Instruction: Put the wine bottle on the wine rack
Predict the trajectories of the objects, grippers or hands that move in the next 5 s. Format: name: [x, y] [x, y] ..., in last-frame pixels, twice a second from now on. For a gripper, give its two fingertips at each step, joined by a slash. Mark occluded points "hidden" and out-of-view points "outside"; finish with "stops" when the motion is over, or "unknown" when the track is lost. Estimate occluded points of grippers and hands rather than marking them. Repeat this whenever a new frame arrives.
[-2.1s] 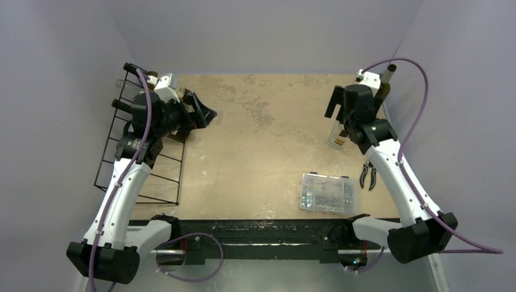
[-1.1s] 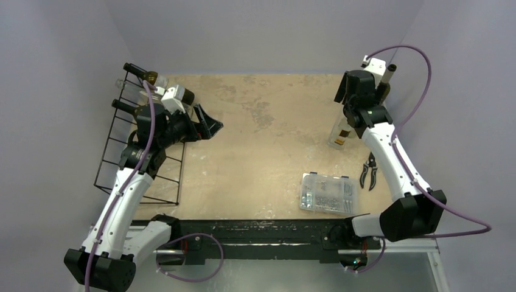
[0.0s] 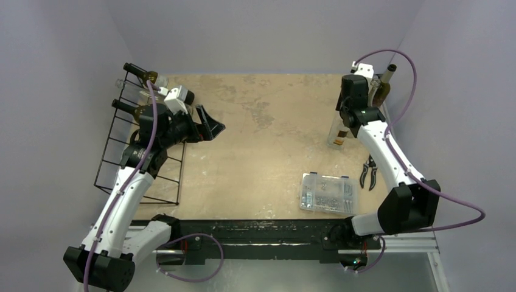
square clear glass bottle: [341, 130] [331, 135] [308, 137] [285, 152] [268, 163] [259, 170] [258, 171] [258, 171] [262, 172] [259, 173] [252, 172]
robot's left gripper: [206, 127]/[224, 126] [210, 128]/[227, 127] [219, 128]/[236, 133] [239, 147]/[254, 158] [266, 140]/[284, 158] [267, 142]/[284, 160] [269, 147]/[283, 162] [271, 149]/[283, 162] [270, 153]/[282, 166] [266, 153]/[278, 167] [257, 156]/[269, 169]
robot's right gripper: [345, 100]/[353, 102] [336, 106]/[343, 107] [316, 110]/[323, 110] [301, 122]/[305, 122] [287, 129]/[290, 130] [279, 133]/[282, 133] [278, 133]/[281, 133] [278, 133]/[281, 134] [275, 131]/[281, 132] [277, 129]/[286, 130] [292, 121]/[304, 121]

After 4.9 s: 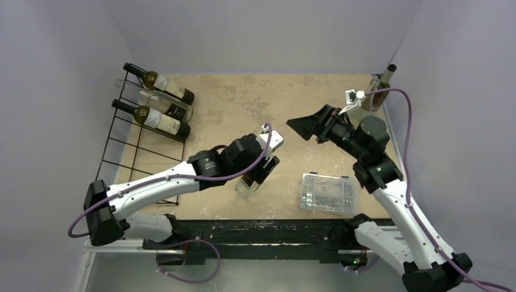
square clear glass bottle: [255, 173] [229, 164] [197, 149] [174, 141] [164, 140] [159, 140] [158, 141] [156, 141] stops
robot's left gripper: [258, 157]/[271, 169] [227, 145]/[244, 151] [181, 131]/[199, 126] [150, 137]/[162, 122] [146, 140]/[154, 124] [146, 144]/[151, 129] [148, 145]/[152, 130] [147, 147]/[151, 132] [147, 148]/[149, 133] [146, 148]/[149, 133] [146, 153]/[149, 131]
robot's right gripper: [289, 122]/[300, 122] [301, 121]/[319, 122] [299, 128]/[318, 130] [297, 130]/[316, 131] [289, 132]/[308, 133] stops

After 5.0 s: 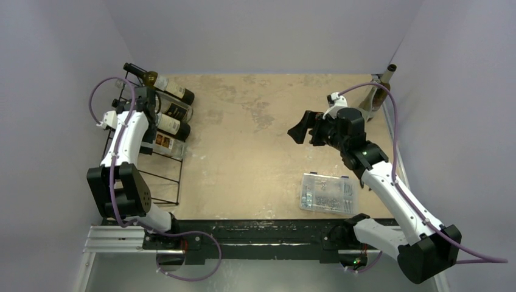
round clear wine bottle: [360, 113] [360, 113] [360, 113] [360, 113] [360, 113] [360, 113] [359, 113] [354, 115] [328, 123] [290, 138] [276, 154]
robot's left gripper: [146, 153]/[150, 131] [144, 152]/[150, 128] [163, 145]/[177, 124] [197, 135]/[215, 131] [198, 134]/[216, 133] [200, 134]/[217, 134] [201, 134]/[217, 134] [201, 135]/[218, 134] [203, 136]/[219, 134] [208, 139]/[224, 137] [226, 145]/[241, 146]
robot's right gripper: [290, 131]/[309, 131] [292, 132]/[311, 133] [295, 136]/[313, 138] [310, 126]/[333, 131] [358, 85]/[381, 99] [360, 81]/[380, 92] [364, 81]/[380, 90] [367, 85]/[374, 88] [345, 93]/[352, 96] [301, 111]/[307, 112] [295, 123]/[299, 124]

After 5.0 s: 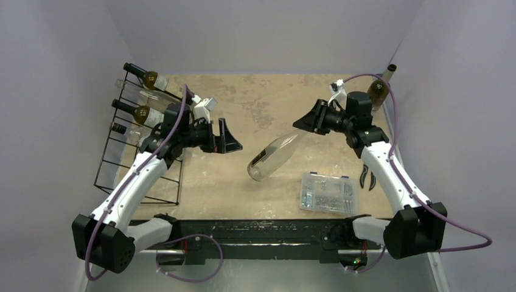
round clear wine bottle: [275, 155] [273, 165] [273, 173] [276, 176] [276, 177] [273, 175] [269, 173] [262, 172] [248, 170] [224, 163] [185, 158]
robot's left gripper: [227, 146]/[242, 147] [250, 140]/[264, 146] [274, 148]/[289, 163] [281, 149]/[297, 165] [287, 157]/[302, 170] [287, 157]/[300, 168] [278, 156]/[291, 167] [269, 155]/[283, 167] [254, 153]/[269, 164] [226, 141]/[244, 147] [168, 135]/[188, 129]
robot's right gripper: [294, 123]/[299, 124] [291, 131]/[294, 132] [289, 133]/[292, 133] [290, 133]/[292, 133] [289, 134]/[292, 134] [289, 133]/[292, 133] [289, 132]/[294, 134] [291, 128]/[298, 129] [295, 123]/[303, 124] [293, 126]/[302, 128] [291, 127]/[301, 130]

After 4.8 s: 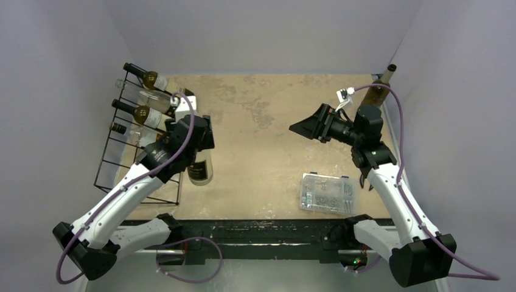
round clear wine bottle: [198, 158] [163, 157] [157, 158] [154, 160] [152, 161] [151, 161] stops
robot's left gripper: [186, 136]/[207, 134] [141, 144]/[158, 131] [140, 154]/[152, 138] [137, 161]/[147, 144] [137, 164]/[144, 147] [137, 167]/[143, 149] [138, 167]/[143, 149] [136, 168]/[142, 144] [136, 166]/[142, 141] [134, 162]/[141, 136] [149, 141]/[163, 120]
robot's right gripper: [291, 127]/[301, 130] [291, 128]/[301, 131] [291, 129]/[301, 132] [290, 129]/[300, 132] [290, 130]/[300, 134] [290, 131]/[300, 135] [291, 132]/[301, 135] [291, 134]/[301, 137] [293, 135]/[304, 139] [295, 135]/[307, 141] [295, 126]/[309, 133]

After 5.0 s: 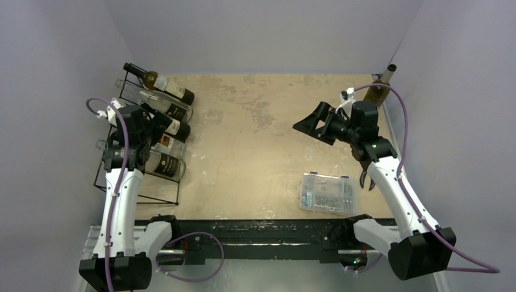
olive green wine bottle: [375, 97] [375, 97] [375, 97] [375, 97] [375, 97] [374, 97] [370, 95] [347, 104] [313, 117] [275, 152] [263, 167]
robot's left gripper: [152, 138]/[167, 118] [193, 121]/[209, 110] [221, 131]/[236, 124] [229, 136]/[244, 129] [235, 137]/[249, 130] [236, 136]/[248, 127] [236, 137]/[248, 127] [236, 135]/[248, 127] [239, 138]/[251, 131] [241, 137]/[256, 143] [256, 155]/[272, 169]
robot's right gripper: [295, 125]/[309, 132] [304, 113]/[322, 122] [340, 88]/[359, 102] [366, 81]/[386, 96] [382, 70]/[402, 85] [381, 68]/[396, 79] [385, 69]/[391, 73] [372, 78]/[378, 81] [326, 87]/[331, 89] [281, 120]/[285, 120] [267, 136]/[271, 137]

